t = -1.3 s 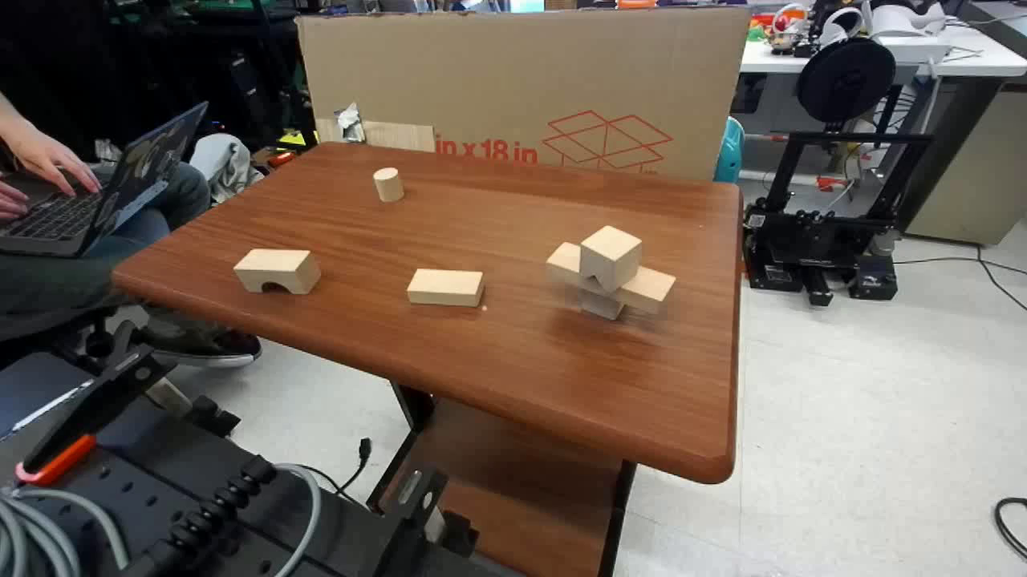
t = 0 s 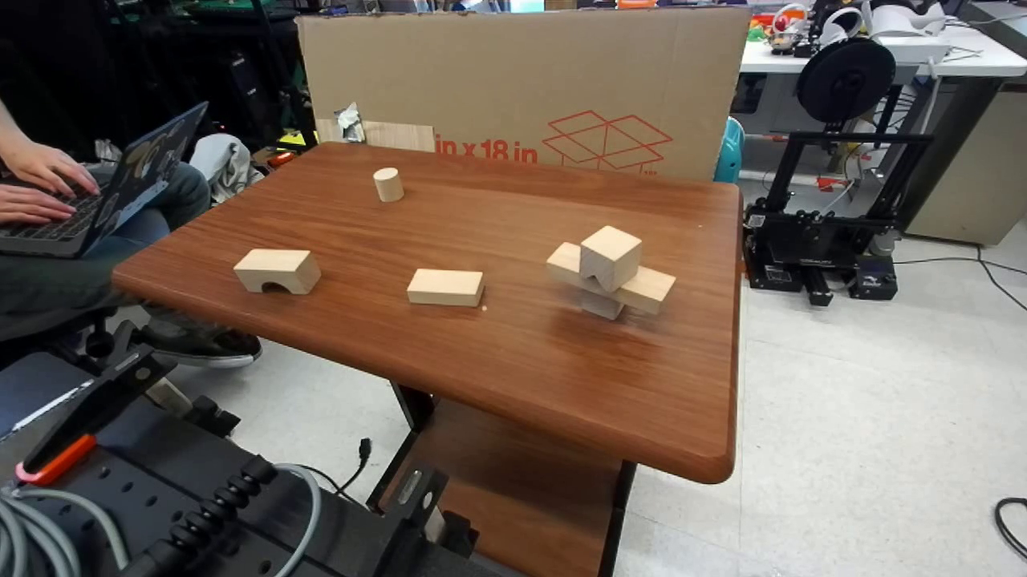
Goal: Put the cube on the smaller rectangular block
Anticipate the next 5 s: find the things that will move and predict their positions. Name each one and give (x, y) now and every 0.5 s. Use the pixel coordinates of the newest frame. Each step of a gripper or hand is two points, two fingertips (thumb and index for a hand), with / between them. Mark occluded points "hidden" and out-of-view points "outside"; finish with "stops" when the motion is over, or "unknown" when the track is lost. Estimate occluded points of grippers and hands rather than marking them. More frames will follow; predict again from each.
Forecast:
gripper: outside outside outside outside (621, 34)/outside (647, 164)/(510, 106) (664, 216)/(537, 158) (676, 274)/(553, 216) (685, 292)/(567, 237) (661, 300)/(576, 260) (638, 289)/(596, 271)

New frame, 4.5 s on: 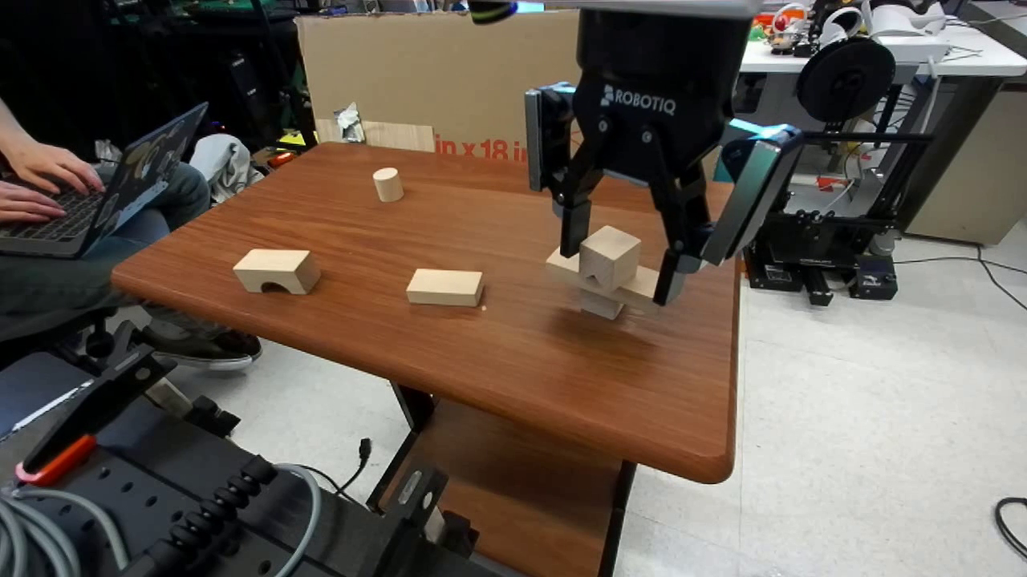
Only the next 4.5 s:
wooden cube: (610, 258) (614, 242) (618, 226) (508, 206) (478, 228) (453, 252) (437, 267) stops
hand on the left: (39, 199)/(63, 208) (43, 200)/(68, 209) (47, 200)/(74, 210) (47, 202)/(74, 211) (30, 200)/(51, 204) (12, 198)/(26, 197) stops
gripper: (664, 300)/(575, 258) (636, 289)/(595, 272) (631, 254)/(585, 241) (519, 228)/(479, 220) (464, 249)/(426, 241) (455, 274)/(416, 268) (447, 293)/(409, 288) (455, 282)/(416, 281) stops

